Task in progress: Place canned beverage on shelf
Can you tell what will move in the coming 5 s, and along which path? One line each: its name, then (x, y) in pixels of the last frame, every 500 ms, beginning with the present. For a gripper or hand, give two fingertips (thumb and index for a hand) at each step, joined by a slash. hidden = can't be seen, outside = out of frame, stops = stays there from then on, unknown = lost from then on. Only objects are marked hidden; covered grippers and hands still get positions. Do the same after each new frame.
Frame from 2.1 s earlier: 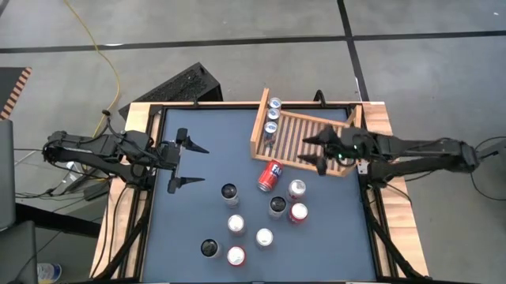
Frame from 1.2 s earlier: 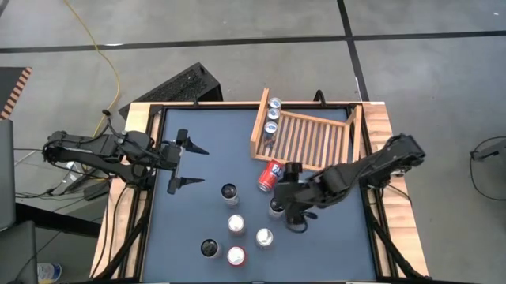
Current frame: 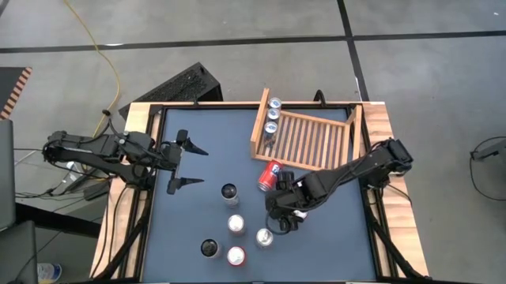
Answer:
silver can with black top: hidden hidden hidden hidden hidden (299, 152) (321, 120) (328, 117) (334, 123) stops
robot's right gripper: (276, 214)/(276, 195) (277, 213)/(276, 195) (275, 213)/(274, 197) (275, 210)/(274, 200) (281, 197)/(281, 186) (308, 146)/(311, 136) (324, 112)/(327, 103) (328, 112)/(331, 104) (334, 116)/(337, 109) stops

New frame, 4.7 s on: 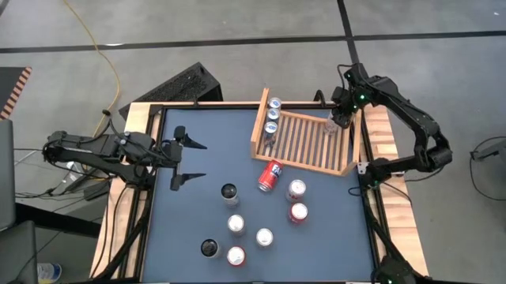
robot's right gripper: (334, 115)/(337, 108) (333, 116)/(338, 107) (333, 116)/(338, 107) (333, 116)/(339, 107) (332, 116)/(340, 108) (333, 120)/(342, 113) (327, 121)/(338, 113) (326, 117)/(339, 111) (331, 113)/(348, 113) (327, 116)/(343, 119) (326, 118)/(343, 120)

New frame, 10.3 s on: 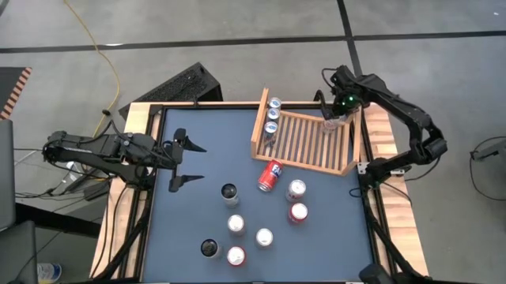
robot's right gripper: (331, 116)/(341, 113) (333, 118)/(344, 115) (333, 117)/(343, 115) (333, 118)/(344, 116) (332, 119)/(343, 117) (330, 122)/(344, 119) (330, 122)/(346, 120) (332, 113)/(349, 112) (323, 133)/(336, 125) (309, 178)/(317, 164) (302, 191)/(309, 175)

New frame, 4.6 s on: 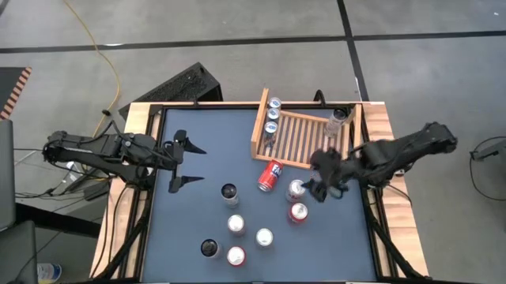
silver Diet Coke can: (296, 191) (296, 191) hidden hidden hidden hidden (296, 178) (296, 136) (299, 116) (296, 117) (294, 118)
human hand: outside outside outside outside outside outside outside outside (342, 282)/(346, 276) (337, 282)/(338, 269) (333, 281)/(330, 263)
robot's right gripper: (302, 185)/(310, 170) (300, 192)/(307, 175) (298, 195)/(300, 177) (294, 196)/(297, 178) (298, 197)/(301, 180) (295, 195)/(298, 181) (299, 184)/(301, 173) (299, 140)/(302, 129) (302, 118)/(304, 108) (296, 115)/(297, 106) (296, 118)/(297, 110)

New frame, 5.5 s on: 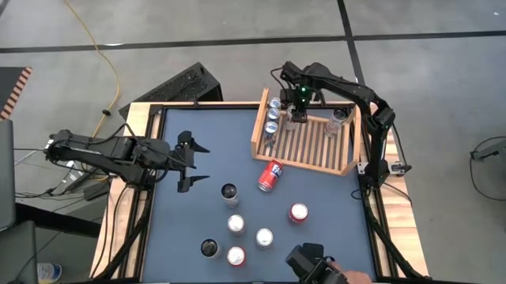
robot's left gripper: (210, 152)/(210, 176) (210, 152)/(210, 176) (211, 152)/(210, 175) (211, 152)/(210, 175) (211, 152)/(210, 175) (211, 156)/(210, 179) (212, 161)/(209, 184) (216, 166)/(212, 189) stops
robot's right gripper: (294, 117)/(295, 108) (293, 117)/(294, 109) (293, 118)/(295, 106) (293, 118)/(295, 104) (295, 110)/(299, 95) (302, 159)/(310, 142) (296, 211)/(306, 193) (293, 219)/(307, 206) (299, 212)/(313, 200) (292, 216)/(305, 204) (293, 218)/(306, 206)

